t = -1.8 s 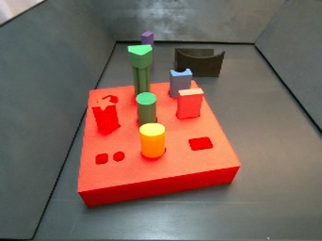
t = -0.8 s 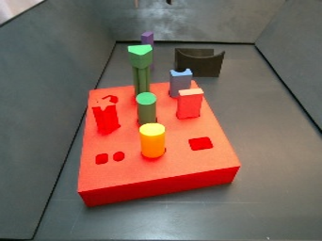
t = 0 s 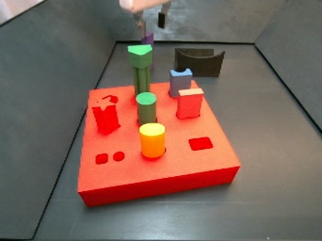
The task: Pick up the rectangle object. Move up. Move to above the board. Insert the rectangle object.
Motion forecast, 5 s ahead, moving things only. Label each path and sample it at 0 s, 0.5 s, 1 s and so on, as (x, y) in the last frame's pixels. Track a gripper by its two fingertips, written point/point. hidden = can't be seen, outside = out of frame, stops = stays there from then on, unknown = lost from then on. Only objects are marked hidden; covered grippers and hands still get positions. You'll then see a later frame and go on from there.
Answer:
purple rectangular block: (148, 52) (148, 52) (148, 52) (148, 52) (148, 51) (148, 45) (146, 29) (144, 9) hidden hidden hidden
gripper: (161, 30)/(144, 38) (155, 43)/(139, 52) (153, 47)/(137, 56) (149, 50)/(142, 55) (151, 48)/(143, 52) (150, 43)/(143, 48) (150, 27)/(142, 31) (149, 6)/(140, 8) outside outside outside

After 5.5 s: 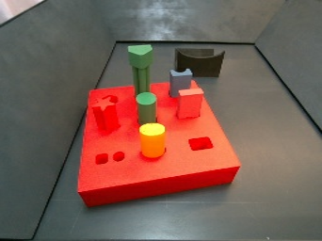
purple rectangular block: hidden hidden hidden (181, 25) (205, 81) (214, 84) (212, 95) (208, 109) (207, 117) (210, 120) (210, 119)
gripper: outside outside outside (200, 23)/(172, 22) (219, 80)/(192, 81) (226, 83)/(200, 83) (221, 93)/(196, 97) (220, 106)/(196, 110) (217, 116)/(194, 120) (220, 117)/(197, 121) (220, 116)/(198, 120)

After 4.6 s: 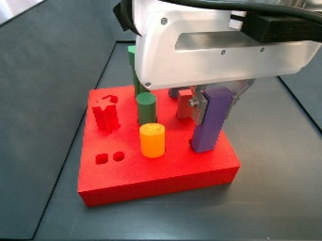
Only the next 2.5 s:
purple rectangular block: (211, 120) (209, 120) (203, 128) (202, 135) stops
red board with pegs: (153, 140) (153, 140) (152, 138) (155, 132) stops
gripper: (221, 117)/(199, 121) (219, 116)/(197, 119) (214, 128)/(191, 131) (212, 140)/(189, 137) (212, 140)/(189, 137) (210, 140)/(188, 141)

